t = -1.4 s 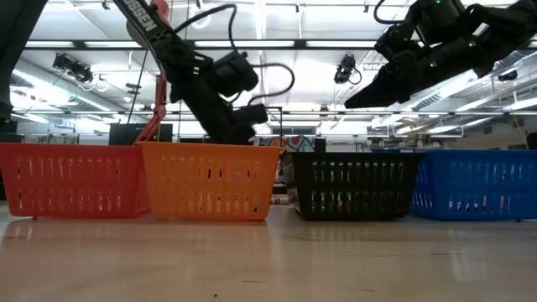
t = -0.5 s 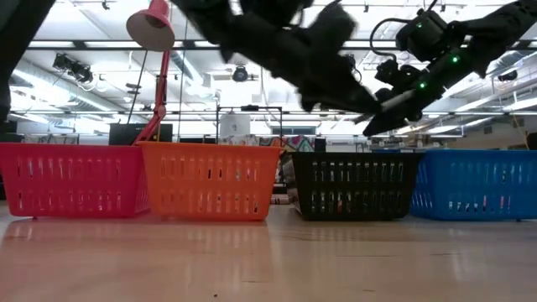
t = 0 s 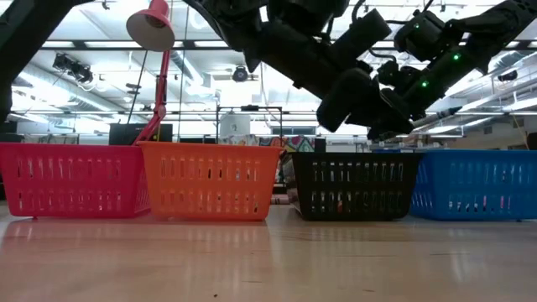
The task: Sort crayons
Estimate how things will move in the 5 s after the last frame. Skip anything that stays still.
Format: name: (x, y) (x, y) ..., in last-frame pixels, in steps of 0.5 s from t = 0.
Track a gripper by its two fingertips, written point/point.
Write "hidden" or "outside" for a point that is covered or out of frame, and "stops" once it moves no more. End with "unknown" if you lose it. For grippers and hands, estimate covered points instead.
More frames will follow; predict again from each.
robot's left gripper: (411, 123)/(412, 125) (374, 120)/(372, 130) (302, 154)/(300, 157) (275, 174)/(274, 177) (258, 185)/(257, 188) (253, 181)/(251, 184) (244, 159)/(244, 161) (231, 168)/(232, 170) stops
robot's right gripper: (369, 136)/(372, 136) (372, 135)/(376, 135) (368, 124)/(371, 124) (367, 122)/(369, 123) (367, 122)/(369, 123) (363, 125)/(364, 127) (339, 153)/(340, 153) (337, 180)/(338, 180) (340, 195)/(341, 194) (352, 201)/(351, 200) (351, 198)/(351, 197)

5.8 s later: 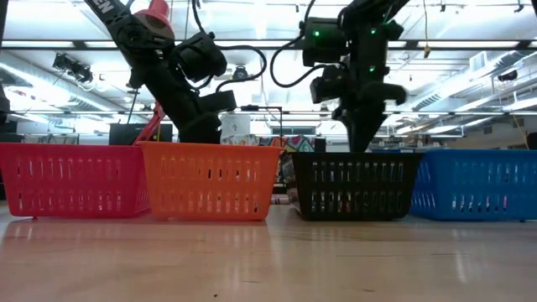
dark blue crayon: hidden (409, 116) (430, 133) hidden hidden hidden hidden hidden hidden hidden hidden
robot's left gripper: (229, 170)/(231, 172) (234, 167)/(235, 168) (243, 159)/(247, 158) (245, 158)/(248, 157) (245, 158)/(248, 157) (245, 158)/(248, 158) (245, 158)/(248, 157) (246, 153)/(249, 152) (234, 158)/(234, 159) (251, 171)/(253, 174) (252, 182)/(253, 184)
robot's right gripper: (359, 158)/(358, 158) (395, 124)/(392, 124) (449, 127)/(442, 127) (437, 158)/(430, 157) (433, 171)/(424, 169) (427, 169)/(411, 165) (407, 137)/(393, 132) (386, 78)/(376, 76) (369, 92)/(366, 92) (364, 98)/(361, 99) (359, 100)/(356, 100)

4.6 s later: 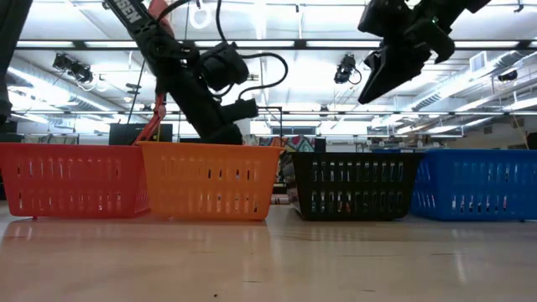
red crayon: (281, 200) (281, 200) (279, 195) (278, 194) (277, 195) (276, 196) (276, 194) (278, 180) (294, 155) (317, 144) (340, 134)
robot's left gripper: (250, 177)/(251, 179) (253, 184)/(254, 186) (255, 193)/(255, 195) (250, 198)/(251, 200) (247, 199)/(248, 201) (246, 201)/(246, 202) (247, 199)/(247, 199) (259, 177)/(259, 178) (295, 146)/(295, 146) (316, 119)/(315, 120) (327, 138)/(325, 140)
robot's right gripper: (364, 101)/(361, 102) (358, 98)/(355, 99) (356, 95)/(353, 96) (355, 94)/(352, 95) (356, 94)/(353, 95) (355, 93)/(352, 95) (356, 93)/(352, 95) (355, 95)/(352, 96) (366, 112)/(365, 112) stops

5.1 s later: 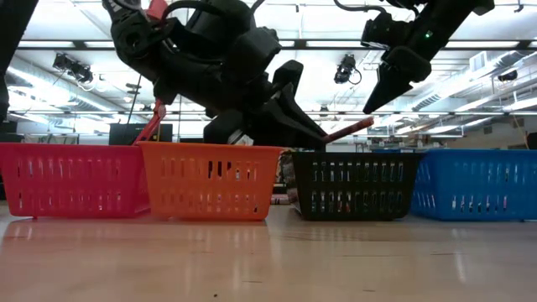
red crayon: (345, 132) (340, 199) (338, 200) stops
robot's left gripper: (327, 138)/(325, 140) (329, 135)/(323, 144) (318, 108)/(315, 118) (281, 123)/(281, 128) (275, 128)/(278, 130) (284, 77)/(288, 77) (295, 121)/(297, 120) (312, 148)/(313, 148) (298, 157)/(299, 157) (284, 133)/(285, 133) (274, 148)/(275, 147)
robot's right gripper: (366, 112)/(366, 112) (366, 112)/(366, 112) (365, 112)/(365, 111) (363, 118)/(363, 117) (356, 129)/(357, 128) (348, 129)/(350, 128) (344, 126)/(346, 127) (346, 129)/(348, 129) (360, 149)/(363, 148) (336, 179)/(338, 178) (324, 190)/(327, 189)

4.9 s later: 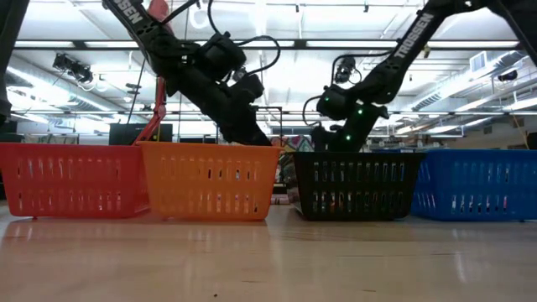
red-orange crayon: hidden hidden hidden hidden (321, 132) (326, 150) (333, 180) (337, 199) stops
robot's left gripper: (272, 149)/(273, 149) (275, 147)/(276, 146) (277, 147)/(278, 146) (278, 146)/(279, 145) (269, 152)/(271, 152) (263, 160)/(265, 160) (269, 156)/(269, 156) (269, 155)/(268, 156) (270, 158)/(268, 161) (209, 174)/(204, 175) (212, 168)/(209, 172)
robot's right gripper: (323, 186)/(325, 185) (331, 194)/(333, 193) (335, 196)/(335, 196) (329, 173)/(330, 173) (331, 145)/(330, 146) (350, 146)/(347, 147) (346, 145)/(342, 144) (343, 144)/(329, 139) (347, 125)/(339, 123) (334, 106)/(329, 103) (320, 86)/(320, 83)

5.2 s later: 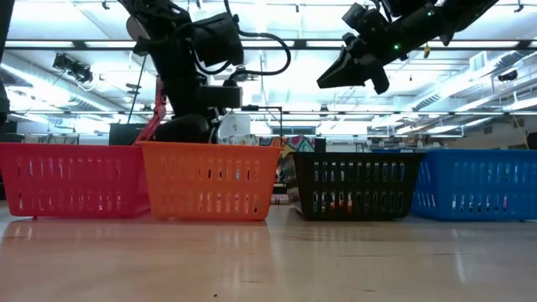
red plastic basket: (74, 180) (74, 180) (74, 180) (71, 180) (68, 181) (64, 181) (61, 181) (58, 181) (56, 181) stops
orange plastic basket: (211, 181) (211, 181) (211, 181) (211, 181) (216, 182) (222, 182) (222, 182) (222, 182) (223, 182) stops
robot's left gripper: (219, 165)/(216, 169) (226, 158)/(227, 164) (216, 157)/(217, 164) (215, 160)/(215, 167) (216, 159)/(217, 166) (217, 155)/(217, 163) (186, 155)/(186, 163) (170, 167)/(168, 175) (180, 163)/(180, 170) (202, 181)/(202, 189) (206, 173)/(204, 180)
robot's right gripper: (320, 85)/(319, 83) (318, 82)/(318, 79) (316, 77)/(315, 74) (316, 76)/(315, 73) (316, 75)/(315, 73) (316, 75)/(315, 73) (315, 74)/(314, 71) (315, 74)/(314, 71) (314, 71)/(313, 69) stops

